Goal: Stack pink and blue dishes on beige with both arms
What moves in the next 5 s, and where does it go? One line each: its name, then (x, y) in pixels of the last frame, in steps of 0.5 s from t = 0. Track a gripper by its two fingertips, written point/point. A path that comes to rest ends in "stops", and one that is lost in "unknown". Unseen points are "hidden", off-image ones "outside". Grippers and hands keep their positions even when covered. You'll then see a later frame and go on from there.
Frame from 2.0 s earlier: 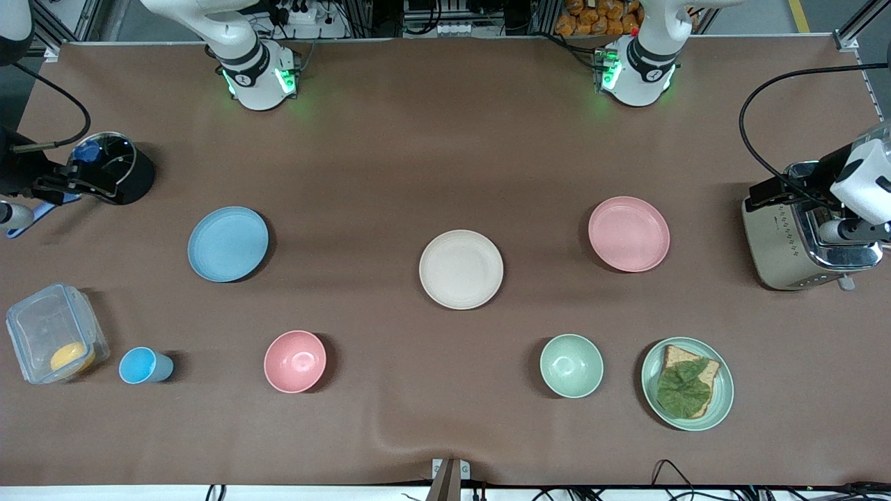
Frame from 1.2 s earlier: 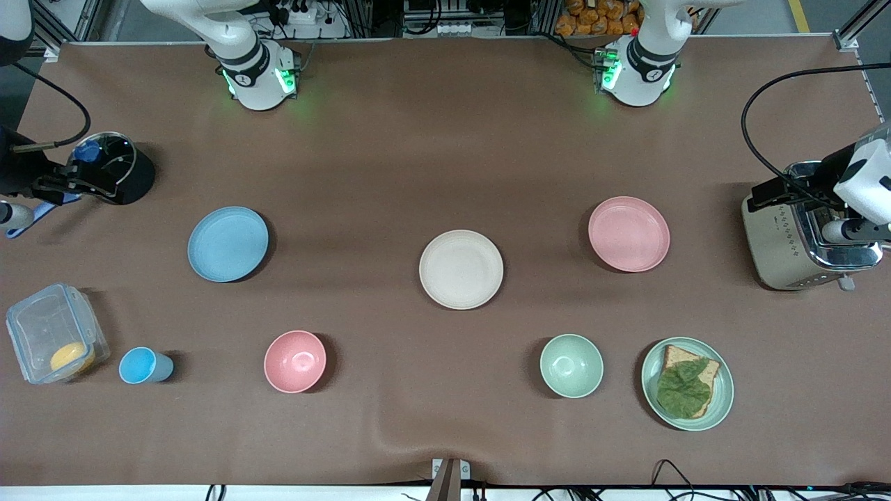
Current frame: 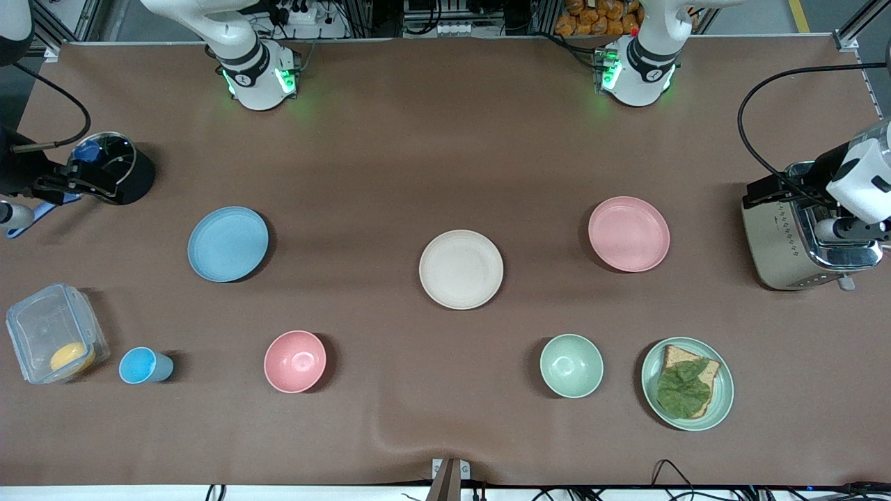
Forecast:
pink plate: (628, 234) (628, 234) (628, 234) (628, 234) (629, 232) (619, 233) (592, 241) (549, 251) (495, 262) (459, 270) (459, 270)
blue plate: (228, 244) (228, 244) (228, 244) (228, 244) (228, 244) (229, 243) (232, 240) (232, 239) (231, 238) (238, 242) (299, 254)
robot's left gripper: (745, 205)/(797, 204) (704, 225)/(750, 226) (670, 232)/(708, 236) (661, 226)/(694, 230) (657, 226)/(666, 228) (665, 232)/(668, 233) (654, 241)/(656, 242) (559, 262)/(561, 263) (505, 276)/(507, 277) (490, 272)/(498, 275) (523, 292)/(557, 306)
robot's right gripper: (65, 200)/(120, 199) (65, 201)/(119, 200) (87, 233)/(133, 229) (121, 256)/(158, 249) (159, 250)/(188, 240) (180, 247)/(204, 239) (195, 242)/(202, 240) (201, 239)/(202, 238) (196, 240)/(197, 239) (199, 243)/(200, 243) (251, 250)/(253, 250)

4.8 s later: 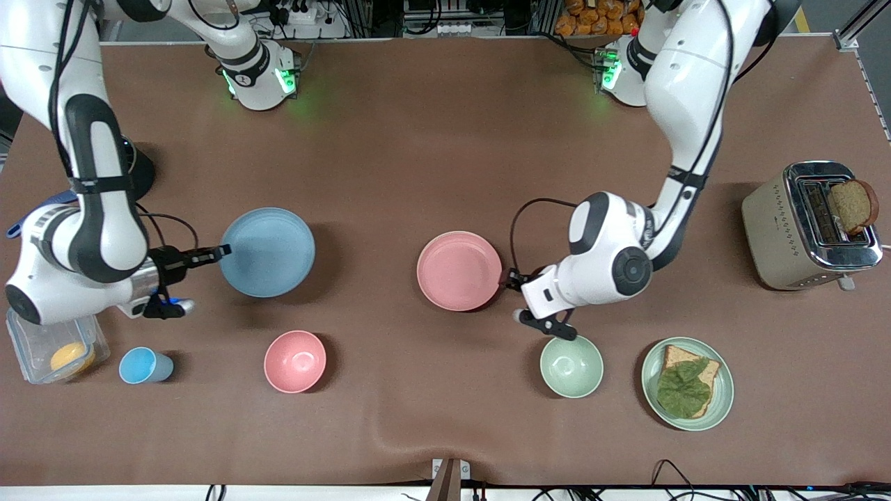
blue plate: (267, 252) (361, 257) (435, 262) (454, 270) stops
robot's left gripper: (500, 285)/(525, 295) (573, 300)/(614, 316) (648, 303)/(693, 315) (709, 255)/(764, 265) (741, 215)/(798, 224) (726, 217)/(781, 228) (744, 218)/(796, 224) (733, 193)/(789, 200) (741, 204)/(797, 211) (740, 205)/(796, 212) (734, 207)/(789, 215)
robot's right gripper: (227, 248)/(228, 248) (321, 246)/(322, 247) (395, 246)/(397, 246) (417, 254)/(418, 254) (413, 255)/(434, 259) (362, 269)/(395, 276) (237, 286)/(274, 288) (136, 286)/(178, 285) (51, 241)/(107, 237) (50, 197)/(107, 195) (57, 193)/(111, 195)

